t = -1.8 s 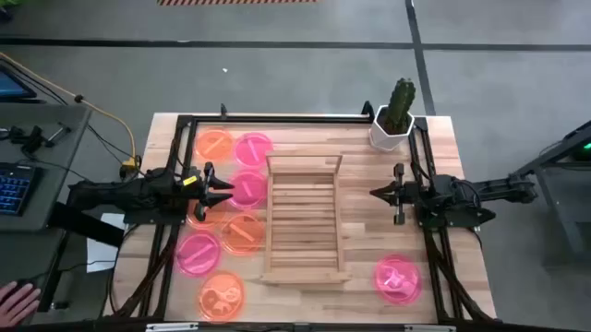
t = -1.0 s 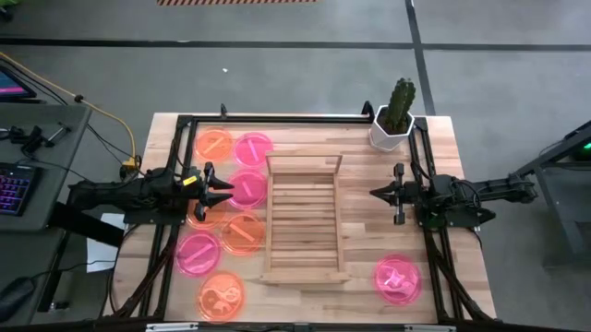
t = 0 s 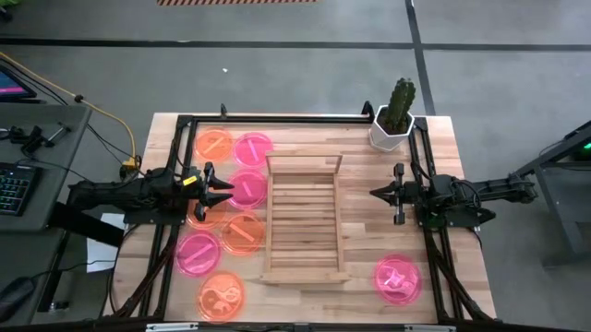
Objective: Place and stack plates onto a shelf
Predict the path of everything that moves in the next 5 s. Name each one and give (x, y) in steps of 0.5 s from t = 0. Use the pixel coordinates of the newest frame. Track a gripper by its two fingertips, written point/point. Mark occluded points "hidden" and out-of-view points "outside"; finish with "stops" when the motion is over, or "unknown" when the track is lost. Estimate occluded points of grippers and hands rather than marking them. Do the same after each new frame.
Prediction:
pink plastic plate: (397, 279) (397, 279) (397, 279) (397, 279) (397, 279) (397, 279) (395, 279) (392, 278) (389, 283) stops
robot's right gripper: (371, 192)/(371, 192) (371, 193)/(371, 192) (396, 176)/(396, 176) (374, 175)/(374, 175) (396, 239)/(400, 234) (403, 258)/(410, 251) (398, 258)/(404, 251) (401, 258)/(402, 258) (407, 265)/(407, 265) (406, 262)/(407, 261) (399, 269)/(406, 264)

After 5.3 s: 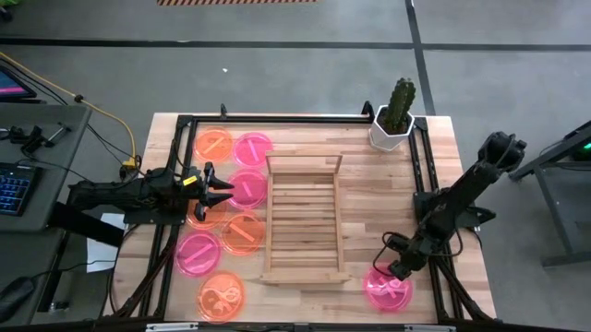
pink plastic plate: (387, 287) (384, 290) (382, 290) (402, 301) (356, 240) (318, 192) (312, 193) (306, 194) (301, 195) stops
robot's right gripper: (397, 276)/(403, 271) (399, 271)/(400, 271) (401, 277)/(401, 277) (416, 282)/(416, 282) (364, 226)/(364, 226) (337, 198)/(337, 198) (320, 200)/(320, 200) (320, 200)/(320, 200) (320, 196)/(322, 196) (316, 193)/(323, 193) (338, 197)/(342, 193)

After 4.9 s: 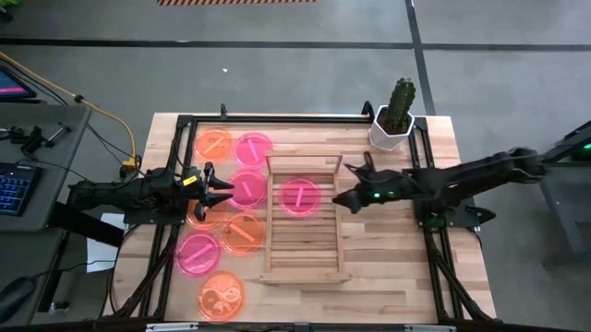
orange plastic plate: (243, 233) (243, 233) (243, 233) (243, 233) (243, 233) (243, 233) (243, 233) (246, 231) (253, 227) (275, 226) (299, 239)
robot's left gripper: (234, 188)/(233, 196) (231, 183)/(229, 190) (210, 145)/(206, 146) (230, 194)/(232, 197) (229, 214)/(234, 217) (233, 210)/(238, 214) (232, 212)/(237, 217) (235, 215)/(235, 216) (235, 215)/(235, 215) (265, 205)/(265, 205) (289, 223)/(289, 223)
robot's right gripper: (333, 200)/(338, 197) (356, 170)/(359, 164) (359, 166)/(362, 158) (359, 165)/(362, 158) (359, 166)/(362, 158) stops

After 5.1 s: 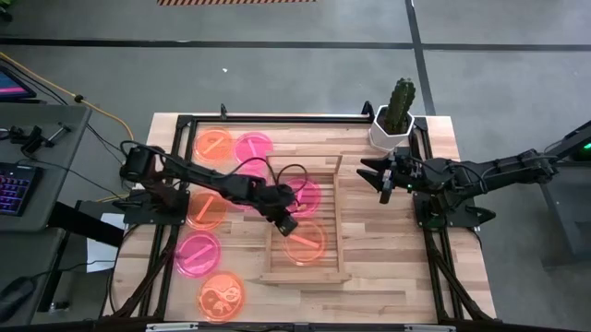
pink plastic plate: (247, 188) (247, 188) (247, 188) (247, 188) (247, 188) (247, 188) (247, 188) (245, 188) (242, 188) (247, 192) (285, 208)
robot's left gripper: (292, 224)/(292, 224) (291, 225)/(291, 225) (291, 214)/(293, 217) (270, 171)/(272, 176) (230, 170)/(234, 172) (227, 171)/(231, 173) (228, 174)/(235, 178) (231, 177)/(235, 179) (232, 174)/(232, 174) (224, 182)/(224, 182) (267, 196)/(267, 196)

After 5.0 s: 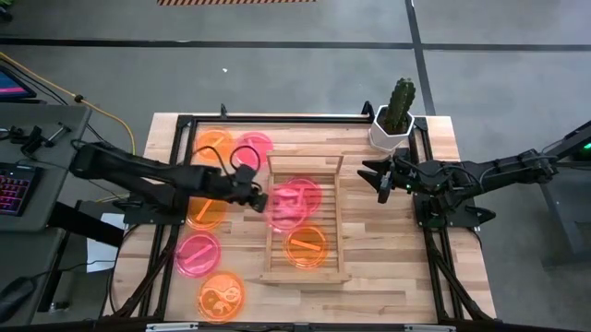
pink plastic plate: (285, 208) (301, 201) (301, 198) (300, 197) (305, 197) stops
robot's left gripper: (267, 196)/(267, 196) (285, 197)/(285, 197) (281, 196)/(281, 196) (279, 195)/(281, 195) (282, 192)/(289, 192) (276, 192)/(283, 193) (266, 183)/(270, 190) (221, 142)/(230, 145) (209, 154)/(216, 161) (219, 155)/(225, 162) (220, 154)/(226, 161)

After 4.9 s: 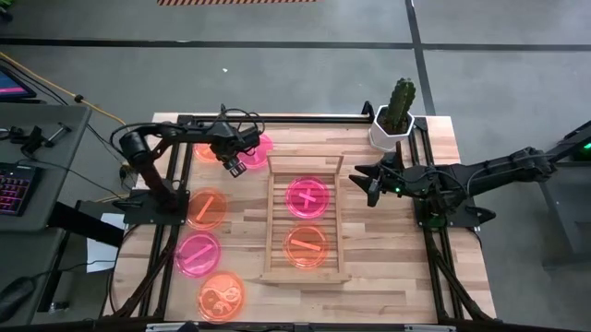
orange plastic plate: (211, 144) (211, 144) (208, 141) (209, 114) (264, 112) (294, 192) (300, 218) (302, 235) (301, 249) (306, 246) (307, 246)
robot's left gripper: (220, 153)/(226, 161) (220, 154)/(224, 159) (220, 154)/(220, 154) (215, 133)/(215, 133) (258, 139)/(258, 139) (272, 206)/(272, 206) (279, 228)/(279, 228) (280, 240)/(280, 240) (279, 251)/(279, 251) (287, 244)/(284, 245) (284, 225)/(280, 232)

